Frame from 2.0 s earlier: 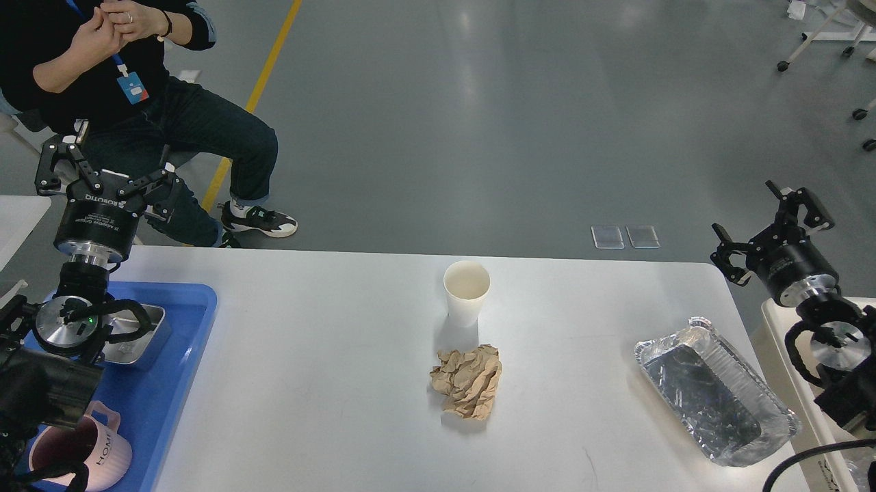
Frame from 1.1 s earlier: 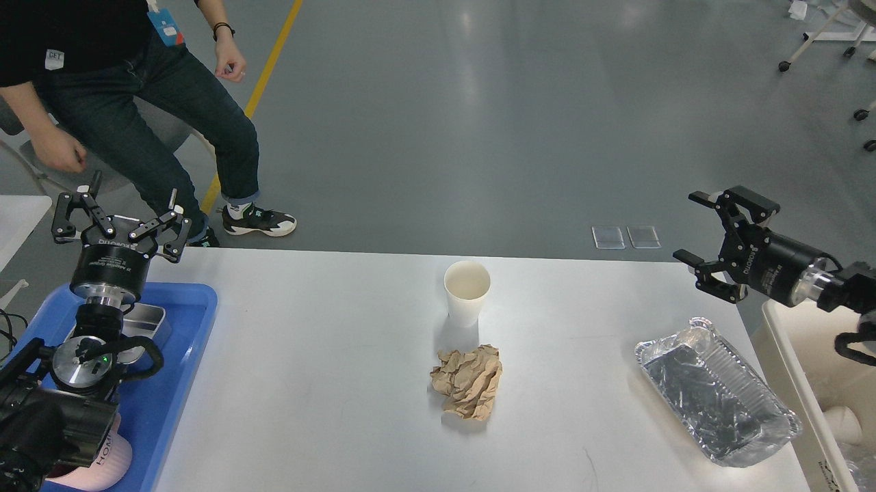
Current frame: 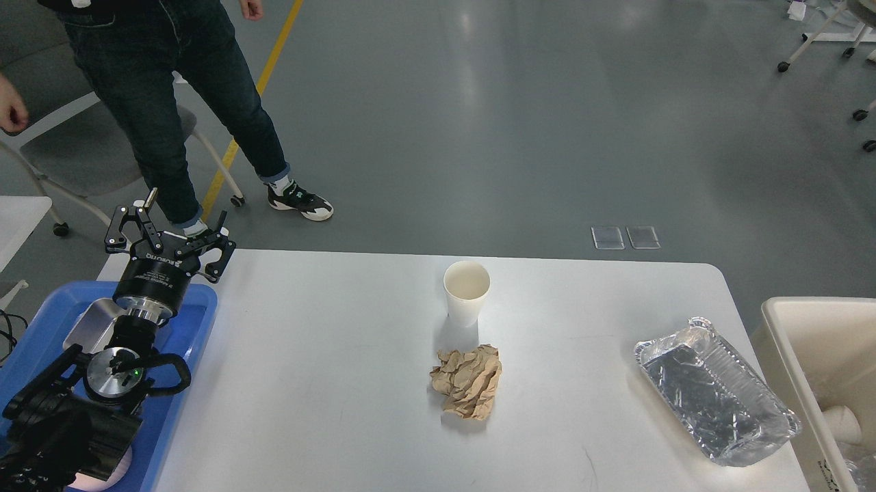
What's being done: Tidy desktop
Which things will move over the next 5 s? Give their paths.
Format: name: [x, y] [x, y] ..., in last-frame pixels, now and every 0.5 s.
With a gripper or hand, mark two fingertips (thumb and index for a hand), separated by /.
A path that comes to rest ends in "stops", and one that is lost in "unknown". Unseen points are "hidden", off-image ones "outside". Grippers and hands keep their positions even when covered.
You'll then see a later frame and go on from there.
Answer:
aluminium foil tray: [716, 392] [716, 392] [716, 392] [712, 390] [694, 378] [671, 375] [627, 350] [579, 362] [543, 367] [543, 340] [542, 314]
hand on the left: [27, 115]/[20, 131] [198, 43]/[198, 57] [150, 49]/[150, 65] [169, 30]/[171, 45] [128, 25]/[126, 38] [121, 60]/[119, 74] [145, 79]/[147, 93] [120, 96]/[123, 111] [102, 104]/[104, 119] [120, 93]/[122, 107] [137, 82]/[140, 95]
hand on the right: [245, 14]/[255, 19] [298, 20]/[305, 26] [304, 17]/[311, 25] [298, 24]/[305, 33] [291, 38]/[298, 47] [291, 24]/[298, 32] [267, 12]/[274, 17] [244, 13]/[251, 20] [232, 16]/[239, 25] [249, 15]/[256, 23] [266, 14]/[272, 22]
robot's left gripper: [164, 188]/[225, 211] [156, 195]/[217, 218] [157, 199]/[216, 223] [152, 199]/[212, 224] [149, 202]/[209, 226] [139, 205]/[199, 230] [142, 176]/[200, 207] [174, 135]/[220, 179] [194, 139]/[232, 187] [237, 235]/[221, 282] [73, 241]/[35, 283]
robot's right gripper: outside [824, 419]/[871, 468] [749, 421]/[787, 467] [720, 415]/[751, 452] [741, 431]/[741, 431] [713, 417]/[713, 417] [672, 365]/[672, 365] [639, 363]/[639, 363] [596, 366]/[596, 366] [599, 338]/[599, 338] [597, 317]/[597, 317]

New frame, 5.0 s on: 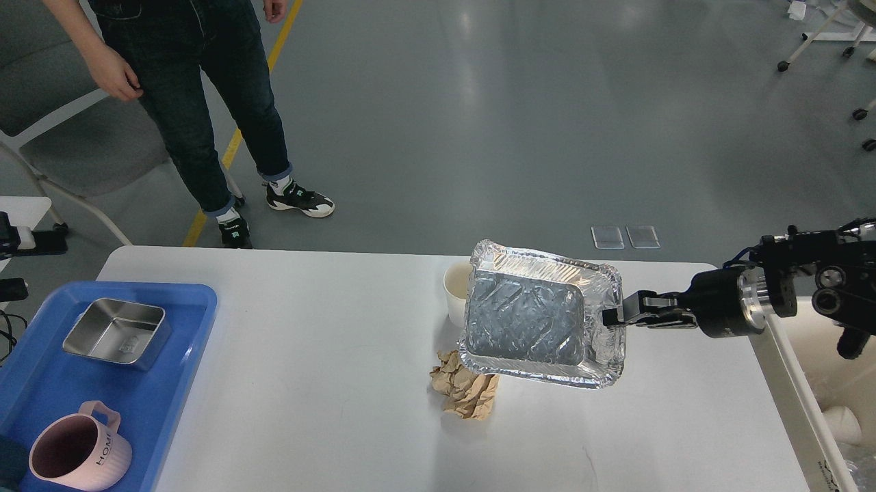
white paper cup: [465, 292] [465, 292] [465, 292] [465, 292] [465, 292] [465, 292] [463, 296] [433, 300] [416, 303] [400, 305] [376, 310]
aluminium foil tray: [542, 314] [543, 309] [543, 320] [541, 341] [540, 362] [564, 373] [596, 378] [610, 385] [613, 386] stops
hand on the left: [137, 82]/[140, 96] [149, 74]/[151, 87] [165, 67]/[168, 84] [194, 81]/[197, 96] [224, 95]/[225, 109] [386, 175]/[397, 203] [454, 248]/[435, 303] [411, 238]/[381, 279] [314, 162]/[299, 188] [236, 96]/[234, 111] [209, 83]/[206, 98]
hand on the right: [266, 14]/[271, 22] [285, 17]/[290, 25] [304, 20]/[309, 29] [314, 20]/[319, 29] [324, 19]/[329, 29] [359, 21]/[367, 31] outside [349, 17]/[354, 28] [339, 17]/[344, 28] [329, 15]/[335, 26] [297, 17]/[302, 26]
robot's left gripper: [81, 242]/[45, 285] [43, 236]/outside [251, 236]/[203, 259] [367, 252]/[323, 273] [393, 239]/[348, 260] [334, 246]/[290, 268] [370, 242]/[329, 264] [385, 264]/[343, 281] [396, 295]/[355, 309] [384, 302]/[373, 306] [364, 315]/[364, 315]
robot's right gripper: [597, 318]/[597, 318] [598, 312]/[598, 312] [598, 326]/[598, 326] [590, 361]/[590, 361] [592, 363]/[592, 363] [615, 374]/[615, 374] [652, 382]/[652, 382] [668, 391]/[668, 391] stops

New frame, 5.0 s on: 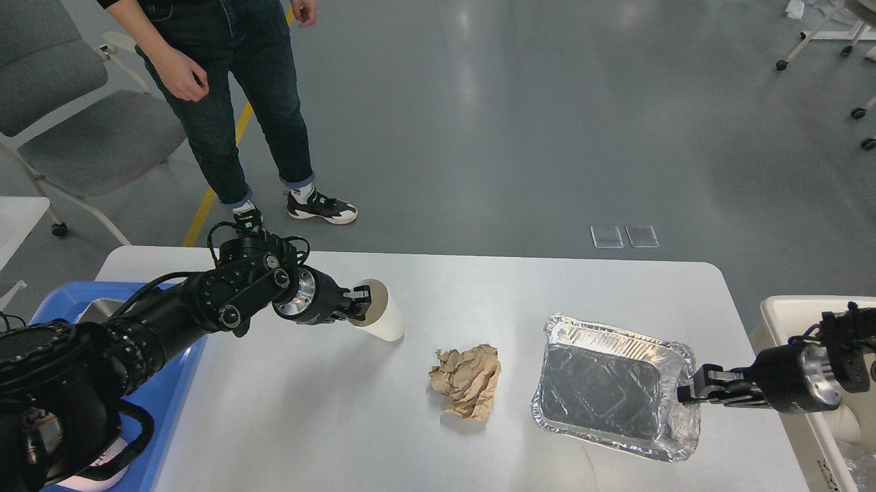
white paper cup: [374, 310] [269, 305] [69, 266] [123, 173] [349, 150] [468, 181] [520, 228] [541, 273] [546, 342] [553, 349] [563, 350]
crumpled brown paper: [467, 381] [467, 381] [467, 381] [467, 381] [467, 381] [467, 381] [467, 381] [467, 381] [467, 381] [373, 394] [352, 395]
aluminium foil tray: [616, 388] [616, 375] [609, 370] [582, 376] [546, 382] [524, 364] [514, 350] [506, 326] [503, 324] [503, 323] [511, 323]
hand on the left: [207, 82]/[204, 97] [129, 98]/[125, 113] [133, 97]/[130, 111] [133, 98]/[130, 112] outside [133, 101]/[130, 115] [190, 124]/[188, 138] [351, 200]/[353, 211] [494, 349]/[488, 359] [422, 364]/[408, 392] [406, 232]/[408, 252]
hand on the right: [294, 18]/[300, 26] [263, 26]/[271, 34] [263, 27]/[271, 36] [254, 23]/[261, 32] [247, 27]/[253, 35] [255, 22]/[263, 31] [296, 31]/[302, 41] [374, 31]/[382, 43] outside [481, 50]/[483, 61] [497, 69]/[501, 82]
robot's left gripper: [361, 313]/[361, 313] [233, 305]/[233, 305] [33, 259]/[33, 259] [118, 167]/[118, 167] [327, 148]/[326, 148] [452, 178]/[448, 179] [513, 213]/[508, 214] [533, 269]/[525, 268] [526, 271]/[516, 270] [534, 267]/[482, 260] [473, 164]/[434, 193]
robot's right gripper: [672, 394]/[672, 394] [673, 381]/[673, 381] [664, 377]/[664, 377] [636, 376]/[636, 376] [603, 382]/[603, 382] [577, 365]/[577, 365] [568, 350]/[568, 350] [561, 323]/[561, 323] [560, 314]/[560, 314] [558, 314]/[558, 314] [568, 316]/[568, 316]

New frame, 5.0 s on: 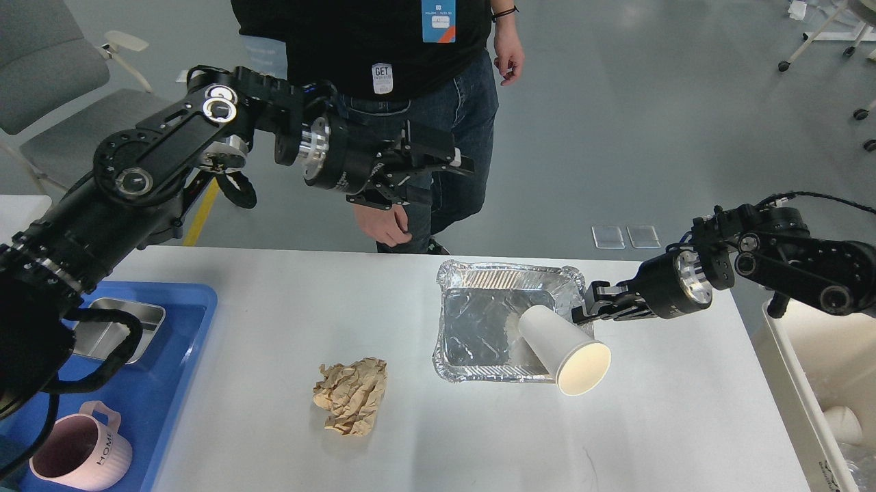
white paper cup: [564, 350] [583, 343] [597, 337] [600, 335] [612, 335] [612, 337] [612, 340] [619, 341] [623, 340] [624, 340] [630, 336]
crumpled brown paper: [350, 395] [350, 395] [350, 395] [350, 395] [350, 395] [350, 395] [350, 395] [354, 397] [376, 402] [360, 380] [245, 333]
aluminium foil tray: [512, 323] [531, 310] [544, 303] [547, 299] [557, 297] [557, 297] [557, 301] [565, 302] [568, 301] [569, 300] [574, 295]
hand on the left: [405, 221]/[408, 241] [326, 108]/[320, 124] [370, 48]/[363, 61] [161, 3]/[156, 13] [221, 14]/[219, 26] [207, 10]/[205, 22] [220, 7]/[219, 18] outside outside outside outside
hand on the right: [498, 71]/[502, 83] [459, 60]/[462, 71] [416, 18]/[419, 26] [331, 16]/[329, 25] [332, 7]/[331, 15] [336, 7]/[336, 14] [283, 1]/[292, 3] outside outside outside outside
robot's left gripper: [466, 156]/[430, 189] [388, 57]/[378, 103] [333, 144]/[337, 185] [208, 279]/[175, 296] [43, 299]/outside [110, 317]/[59, 320] [299, 335]/[259, 328] [373, 378]/[335, 365] [370, 395]/[369, 394] [377, 378]/[377, 378] [228, 333]/[228, 333]
robot's right gripper: [569, 316]/[569, 316] [590, 311]/[590, 311] [604, 307]/[604, 307] [602, 302]/[602, 302] [614, 301]/[614, 301] [611, 302]/[611, 302] [614, 306]/[614, 306] [620, 307]/[620, 307] [625, 307]/[625, 307] [627, 307]/[627, 307] [632, 298]/[632, 298]

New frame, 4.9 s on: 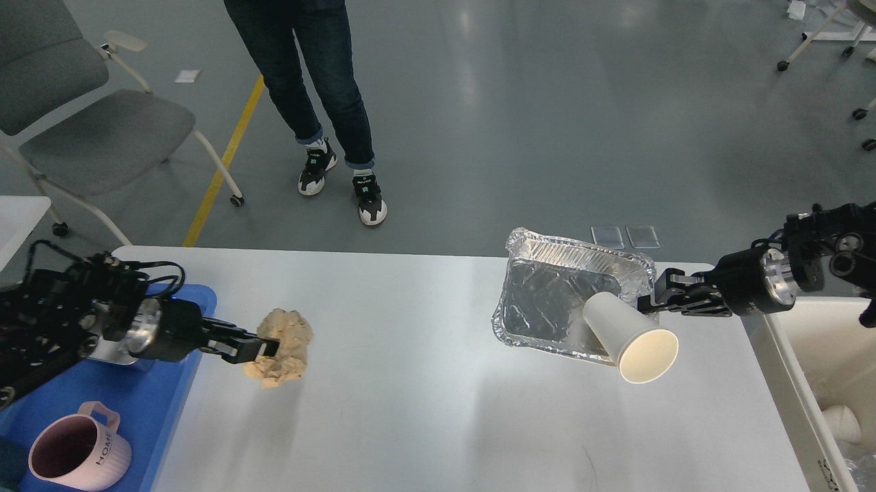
white paper cup: [631, 338] [626, 328] [614, 331] [598, 332] [585, 342] [576, 347] [565, 346] [554, 347] [554, 341] [627, 279] [742, 236]
crumpled brown paper: [279, 347] [89, 271] [199, 74] [423, 89] [512, 178] [531, 250] [507, 286] [496, 308] [497, 320] [588, 238] [720, 189]
aluminium foil tray: [575, 297] [569, 287] [557, 291] [541, 295] [525, 304] [517, 309] [514, 314] [514, 319] [525, 318] [612, 243] [740, 199]
robot's left gripper: [269, 340]/[269, 340] [77, 254]/[77, 254] [172, 1]/[172, 1] [426, 78]/[426, 78] [522, 179]/[522, 179] [532, 250]/[532, 250] [506, 283]/[483, 260] [506, 247]/[463, 227] [481, 7]/[449, 46] [328, 27]/[344, 83] [292, 54]/[318, 107]
robot's right gripper: [633, 303]/[633, 303] [626, 293]/[626, 293] [616, 296]/[616, 296] [598, 294]/[598, 294] [579, 306]/[579, 306] [574, 310]/[574, 310] [566, 306]/[566, 306] [567, 302]/[567, 302] [587, 292]/[587, 292] [678, 261]/[678, 261] [791, 248]/[791, 248]

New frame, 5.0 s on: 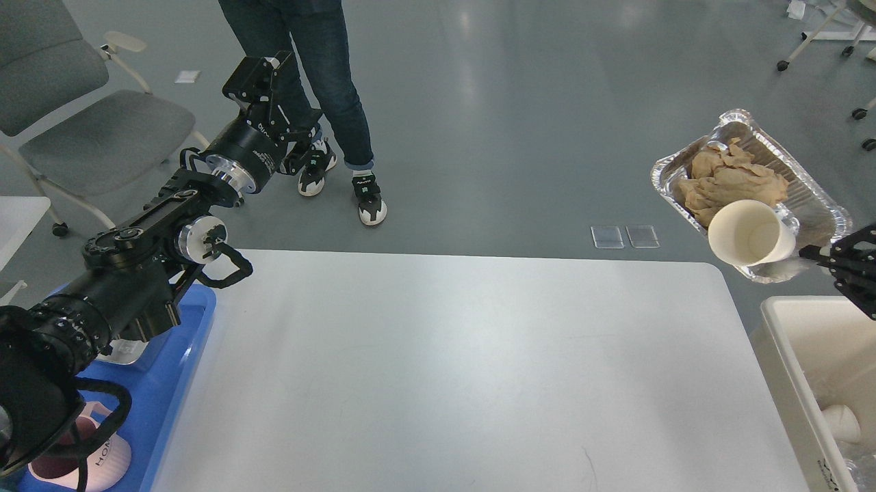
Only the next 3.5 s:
white paper cup: [751, 232] [817, 257] hidden hidden hidden hidden hidden hidden
crumpled brown paper: [731, 184] [813, 209] hidden hidden hidden [861, 470] [861, 473] hidden
aluminium foil tray: [750, 195] [833, 239] [873, 294] hidden hidden [858, 463] [858, 466] hidden
robot's left gripper: [290, 56]/[315, 108] [261, 61]/[286, 113] [242, 63]/[267, 115] [236, 61]/[260, 114] [229, 61]/[253, 113] [220, 58]/[244, 111] [218, 57]/[244, 110] [183, 129]/[218, 174]
robot's right gripper: [800, 249]/[800, 249] outside outside outside outside outside [869, 83]/[823, 138] [651, 129]/[614, 173]

